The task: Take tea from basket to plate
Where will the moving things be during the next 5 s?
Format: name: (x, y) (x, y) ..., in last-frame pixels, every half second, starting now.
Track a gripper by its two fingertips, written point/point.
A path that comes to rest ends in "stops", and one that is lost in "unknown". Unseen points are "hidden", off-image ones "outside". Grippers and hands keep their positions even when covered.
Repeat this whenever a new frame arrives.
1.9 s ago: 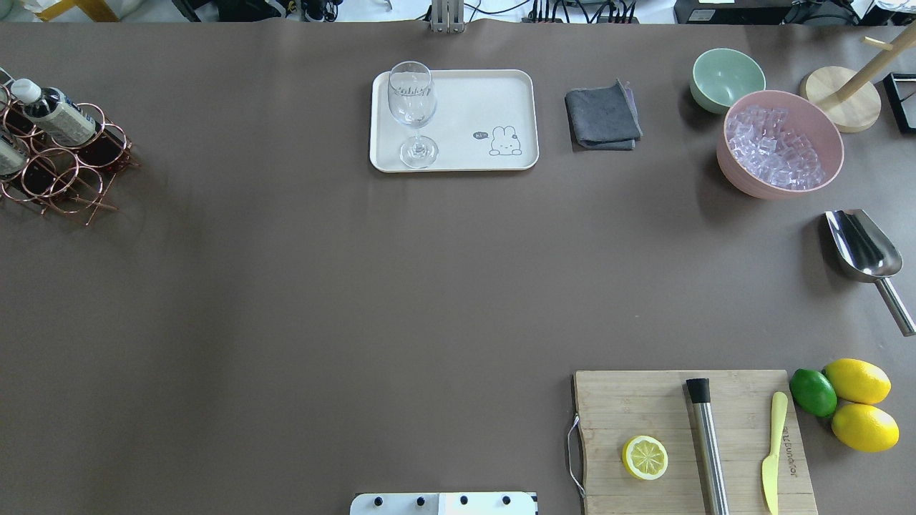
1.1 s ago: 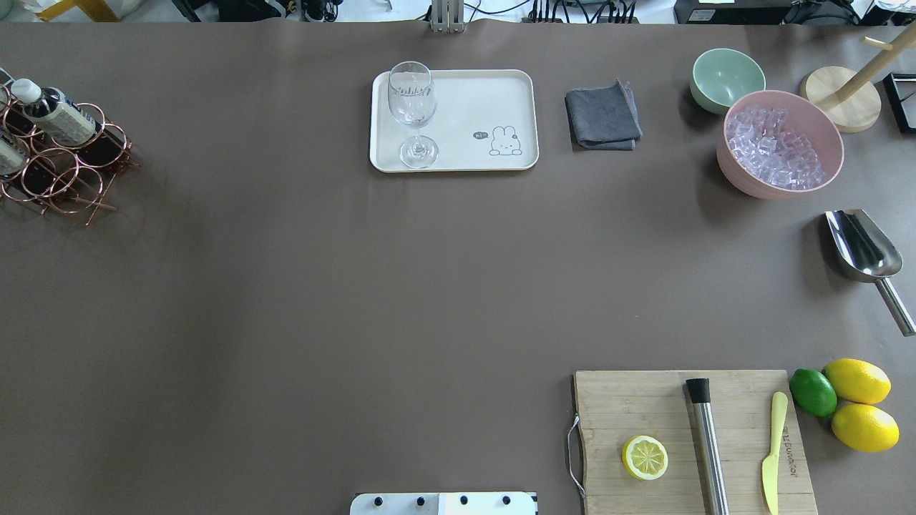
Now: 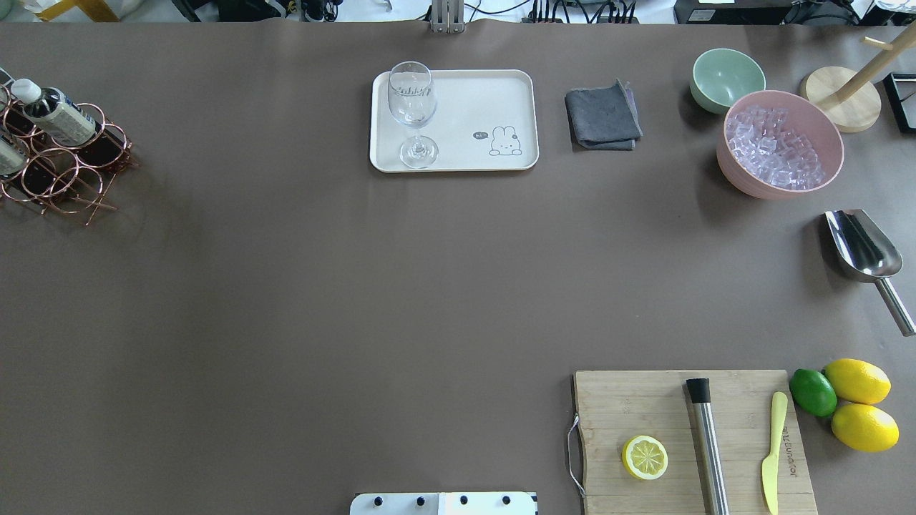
copper wire basket: (52, 160) (52, 160) (52, 160) (52, 160) (52, 160) (52, 160) (52, 160) (51, 160) (47, 163) (67, 159) (104, 158)
reddish tea bottle: (70, 124) (70, 124) (70, 124) (70, 124) (70, 124) (70, 124) (70, 124) (70, 125) (69, 126) (96, 115) (161, 118)
dark tea bottle: (20, 163) (20, 163) (20, 163) (20, 163) (20, 163) (20, 163) (20, 163) (20, 164) (14, 173) (30, 172) (83, 172)
dark tea bottle: (9, 117) (9, 117) (9, 117) (9, 117) (9, 117) (9, 117) (9, 117) (8, 117) (6, 120) (11, 120) (32, 109)

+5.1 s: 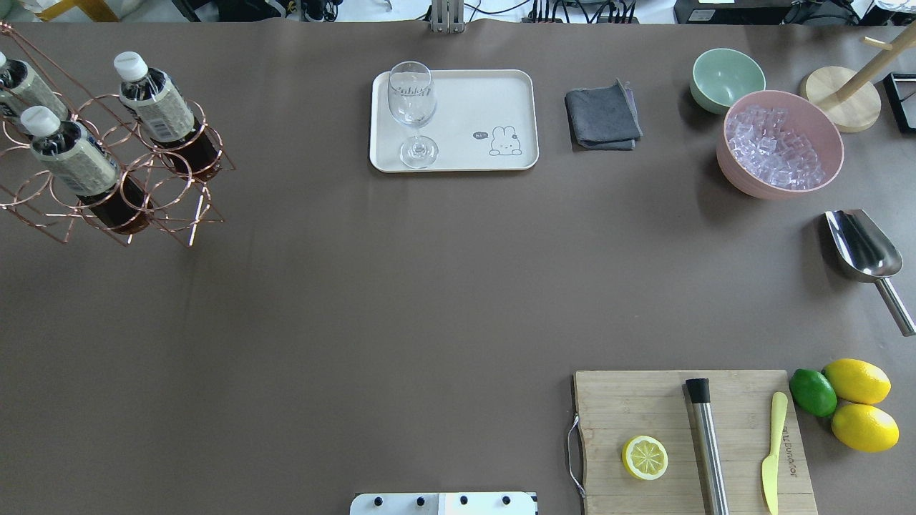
copper wire basket: (109, 157) (182, 191) (256, 234) (304, 261) (356, 269) (416, 282) (429, 302) (438, 301) (431, 312) (435, 307) (439, 301)
reddish tea bottle: (170, 119) (248, 146) (317, 177) (361, 203) (414, 218) (476, 237) (490, 263) (497, 263) (491, 274) (493, 268) (495, 262)
dark tea bottle: (90, 172) (177, 205) (255, 244) (305, 272) (356, 284) (416, 300) (431, 323) (439, 322) (433, 331) (437, 326) (441, 321)
dark tea bottle: (34, 107) (108, 147) (178, 194) (226, 224) (282, 234) (348, 244) (362, 263) (372, 264) (366, 273) (369, 269) (372, 264)
robot's left gripper: outside (89, 103)/(93, 87) (176, 139)/(178, 124) (244, 187)/(244, 171) (322, 198)/(322, 182) (400, 230)/(400, 213) (423, 258)/(423, 242) (429, 259)/(430, 243) stops
robot's right gripper: outside outside outside outside outside outside outside outside outside outside (911, 97)/outside

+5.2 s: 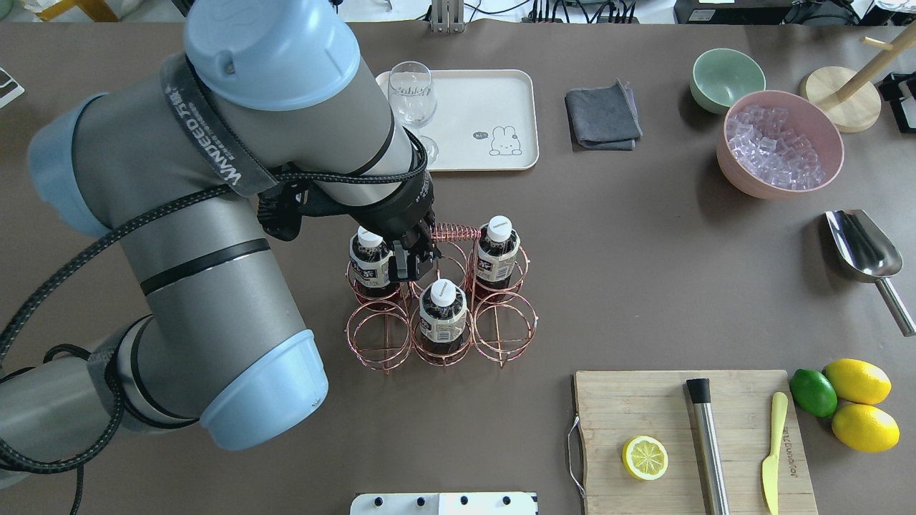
robot's right gripper: (876, 93)/outside (726, 94)/(770, 54) (606, 119)/(646, 75) (549, 165)/(586, 118) (514, 224)/(548, 175) (499, 251)/(531, 203) (497, 248)/(520, 215) (491, 255)/(513, 222) (487, 257)/(508, 225) stops

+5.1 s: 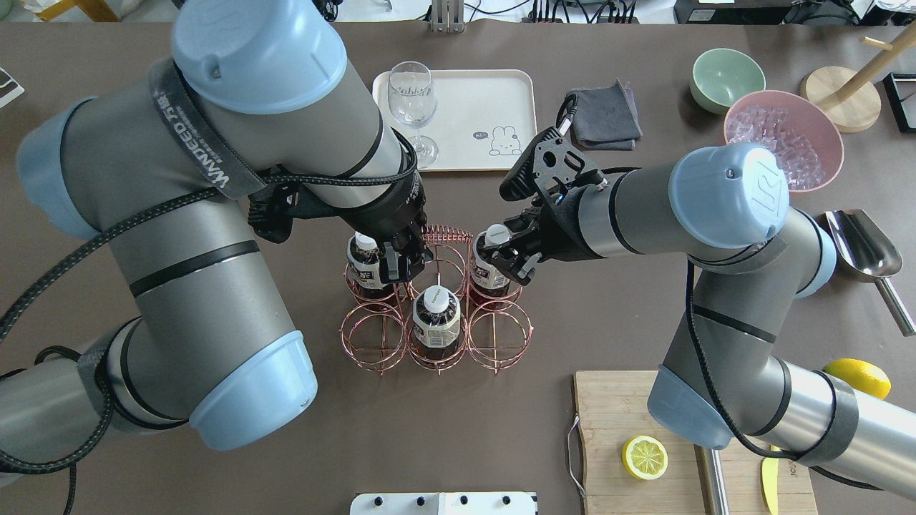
copper wire basket: (437, 303) (437, 303) (437, 303) (436, 303) (435, 304) (433, 305) (432, 306) (435, 302) (438, 298) (421, 282) (384, 249)
reddish tea bottle: (494, 265) (494, 265) (494, 265) (494, 265) (494, 265) (495, 267) (498, 268) (506, 255) (512, 237) (540, 200) (592, 141)
dark tea bottle: (437, 323) (437, 323) (437, 323) (436, 323) (435, 324) (433, 325) (431, 326) (434, 323) (437, 319) (420, 302) (385, 269)
dark tea bottle: (371, 266) (371, 266) (371, 266) (370, 266) (369, 266) (369, 266) (369, 266) (368, 265) (368, 265) (351, 250) (314, 217)
robot's left gripper: (425, 263)/(426, 247) (425, 263)/(426, 247) (424, 262)/(425, 246) (422, 263)/(423, 247) (422, 262)/(422, 247) (422, 263)/(422, 247) (422, 263)/(422, 247) (421, 262)/(421, 247) (416, 257)/(417, 242) (414, 255)/(415, 240) (403, 243)/(403, 227)
robot's right gripper: (487, 254)/(505, 228) (485, 249)/(500, 227) (485, 245)/(497, 228) (487, 247)/(499, 229) (486, 249)/(497, 230) (488, 252)/(500, 233) (493, 257)/(504, 236) (508, 240)/(518, 219) (516, 217)/(528, 196) (542, 178)/(554, 158) (620, 91)/(635, 75)

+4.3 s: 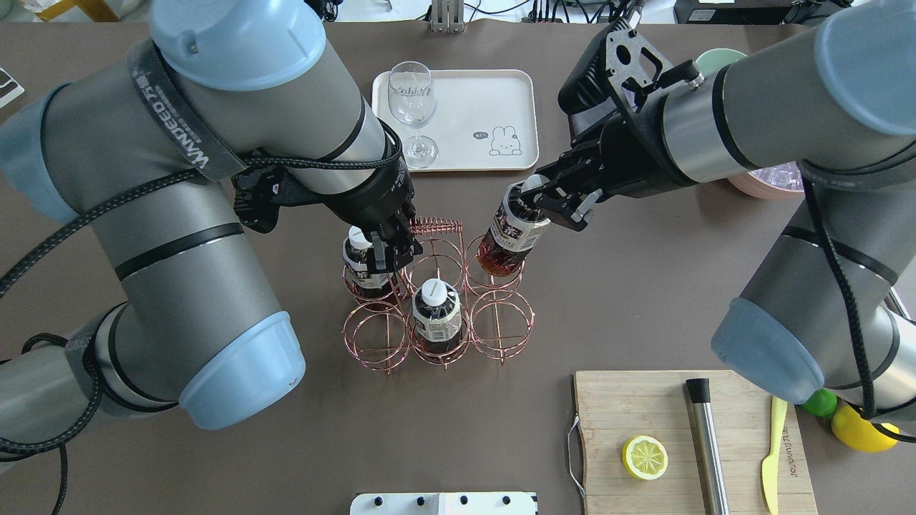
copper wire basket: (438, 298) (401, 264) (364, 231) (311, 192) (210, 182) (124, 182) (83, 173) (67, 157) (64, 142) (67, 135) (67, 133)
reddish tea bottle: (515, 227) (567, 168) (619, 109) (636, 55) (574, 39) (526, 56) (501, 71) (490, 75) stops
dark tea bottle: (437, 318) (401, 284) (366, 251) (310, 212) (201, 201) (97, 193) (47, 182) (29, 168) (27, 152) (32, 142) (32, 139)
dark tea bottle: (368, 265) (331, 232) (294, 200) (235, 163) (136, 144) (56, 134) (25, 127) (16, 116) (14, 105) stops
robot's left gripper: (415, 256)/(415, 241) (413, 253)/(413, 237) (363, 209)/(363, 194) (244, 124)/(245, 109) (110, 105)/(113, 89) outside outside outside outside outside outside
robot's right gripper: (524, 202)/(536, 181) (579, 135)/(593, 117) (658, 49)/(675, 37) outside outside (515, 8)/(533, 0) (488, 30)/(505, 22) (478, 34)/(496, 25) (474, 37)/(491, 28) stops

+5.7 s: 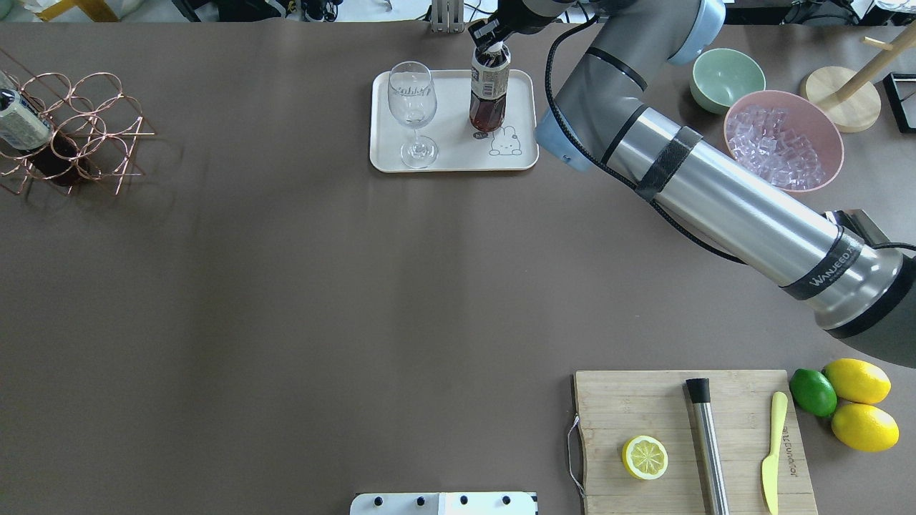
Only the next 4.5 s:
robot's right gripper: (480, 47)/(496, 38) (480, 50)/(497, 41) (484, 60)/(513, 44) (479, 60)/(526, 35) (580, 47)/(631, 25) (803, 91)/(852, 86) outside outside outside outside

